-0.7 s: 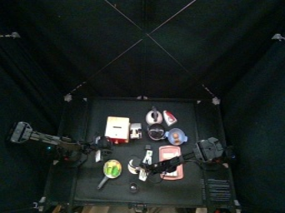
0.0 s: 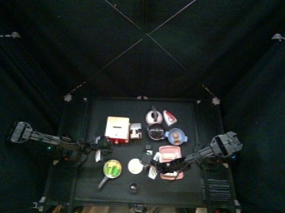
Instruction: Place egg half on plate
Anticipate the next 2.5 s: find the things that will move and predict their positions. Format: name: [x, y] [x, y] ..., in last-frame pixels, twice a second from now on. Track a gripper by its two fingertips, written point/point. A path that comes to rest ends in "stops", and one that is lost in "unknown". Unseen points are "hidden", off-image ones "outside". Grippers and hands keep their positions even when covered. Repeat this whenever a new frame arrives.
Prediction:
right gripper: [140, 161]/[145, 152] [159, 160]/[169, 151] [172, 159]/[184, 150] stops

